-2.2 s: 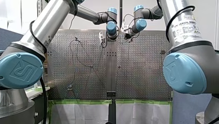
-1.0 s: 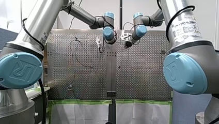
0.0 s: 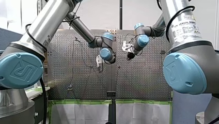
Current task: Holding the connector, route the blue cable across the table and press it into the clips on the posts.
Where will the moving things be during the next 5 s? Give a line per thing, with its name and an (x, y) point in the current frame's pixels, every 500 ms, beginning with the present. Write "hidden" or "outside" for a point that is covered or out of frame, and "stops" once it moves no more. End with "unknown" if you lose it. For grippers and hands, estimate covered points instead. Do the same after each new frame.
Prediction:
robot's left gripper: (114, 60) (114, 70) (115, 72) (115, 67) (114, 70) (113, 66) (113, 66) (115, 65) (122, 65) (127, 61) (129, 63)
robot's right gripper: (129, 58) (132, 59) (130, 64) (131, 65) (132, 65) (135, 65) (135, 63) (134, 62) (135, 62) (137, 61) (137, 57)

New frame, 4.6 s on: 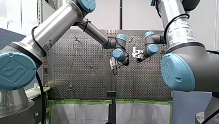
robot's left gripper: (127, 62) (128, 61) (130, 62) (130, 62) (130, 62) (130, 54) (129, 45) (129, 42) (128, 41) (126, 42) (129, 43)
robot's right gripper: (138, 60) (137, 57) (137, 57) (137, 57) (136, 56) (136, 50) (137, 40) (137, 38) (139, 37) stops

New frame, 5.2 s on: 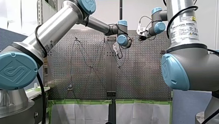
robot's left gripper: (129, 44) (129, 45) (128, 38) (122, 31) (119, 39) (117, 52) (112, 59) (108, 66) (105, 78) (100, 81) (98, 83)

